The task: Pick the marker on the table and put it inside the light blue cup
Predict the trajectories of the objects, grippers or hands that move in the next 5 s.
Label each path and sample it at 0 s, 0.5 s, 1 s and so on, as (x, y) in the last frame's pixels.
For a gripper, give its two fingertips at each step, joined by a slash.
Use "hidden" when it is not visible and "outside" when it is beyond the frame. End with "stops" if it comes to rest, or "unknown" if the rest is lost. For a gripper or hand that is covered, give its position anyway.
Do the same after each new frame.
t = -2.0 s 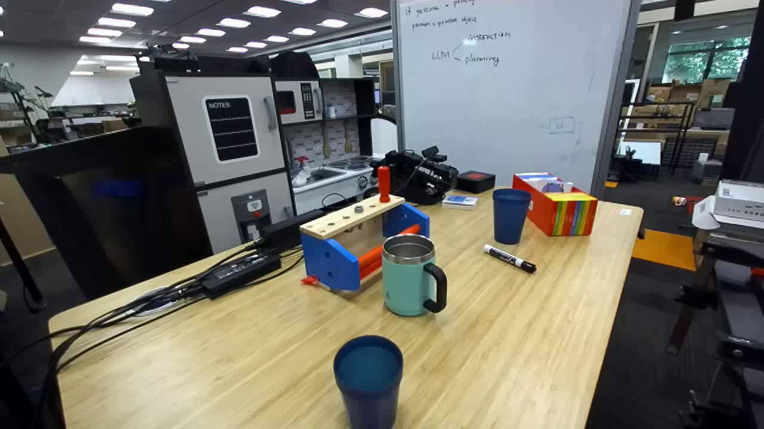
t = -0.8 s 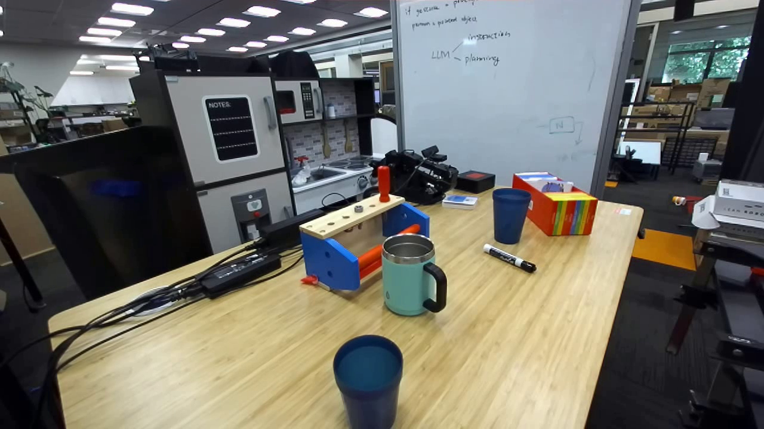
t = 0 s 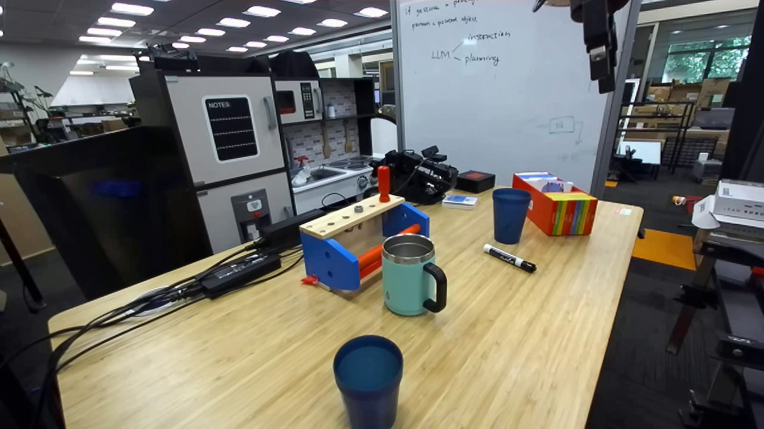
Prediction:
gripper: (604, 94)/(599, 82) (588, 148)/(562, 145) (601, 156)/(570, 165) (595, 156)/(563, 166) (584, 165)/(550, 176) (564, 172)/(541, 188) (551, 180)/(533, 196) (547, 193)/(531, 209) (524, 221)/(510, 234) (531, 245)/(513, 254) (531, 256)/(511, 265)

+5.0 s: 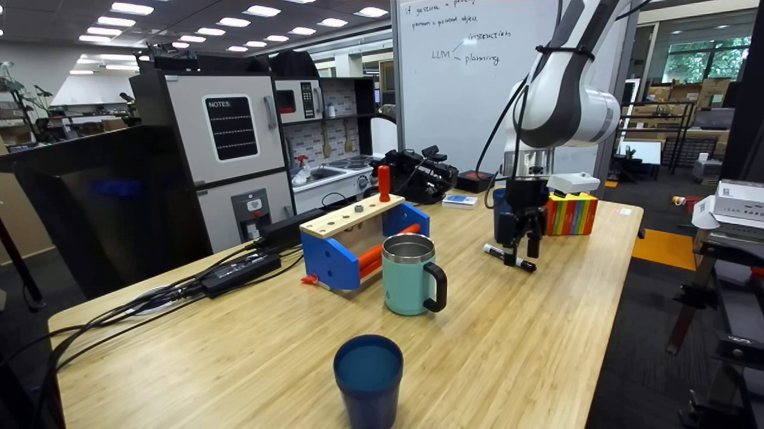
black and white marker: (510, 257) (510, 257) (507, 259) (504, 261) (501, 242) (498, 203) (493, 181) (492, 170) (493, 168) (471, 147) (444, 160)
gripper: (531, 256)/(511, 265) (531, 265)/(516, 271) (527, 267)/(522, 269) (524, 267)/(520, 270) (523, 250)/(520, 253) (520, 206)/(519, 209) (512, 180)/(514, 184) (512, 167)/(517, 171) (512, 167)/(517, 170) (489, 140)/(496, 143) (459, 151)/(466, 153)

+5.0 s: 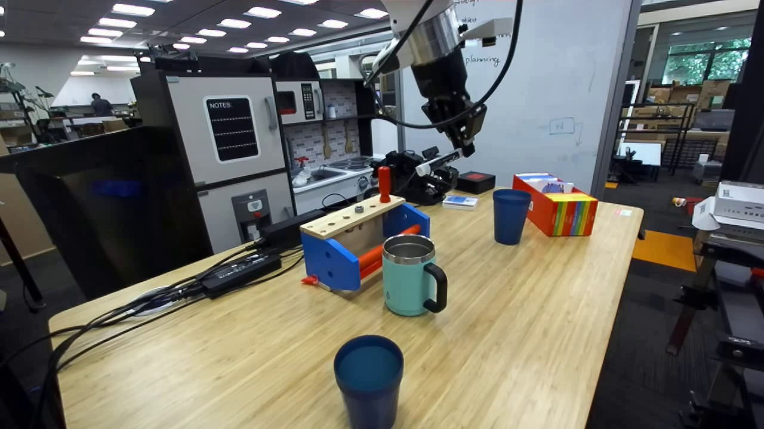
black and white marker: (444, 160) (434, 175) (433, 178) (434, 179) (437, 174) (433, 172) (434, 181) (432, 199) (431, 211) (417, 259) (409, 275)
gripper: (459, 151)/(466, 153) (445, 163)/(453, 165) (447, 166)/(455, 167) (447, 166)/(455, 167) (452, 160)/(460, 161) (448, 153)/(455, 154) (448, 164)/(455, 164) (446, 181)/(453, 181) (443, 193)/(450, 193) (439, 195)/(456, 195) (418, 187)/(450, 185)

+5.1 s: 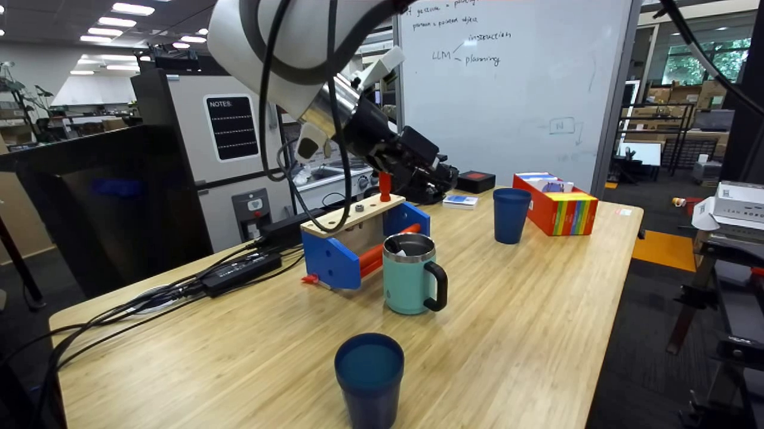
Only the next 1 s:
gripper: (409, 179)/(441, 176) (386, 151)/(417, 151) (398, 152)/(425, 157)

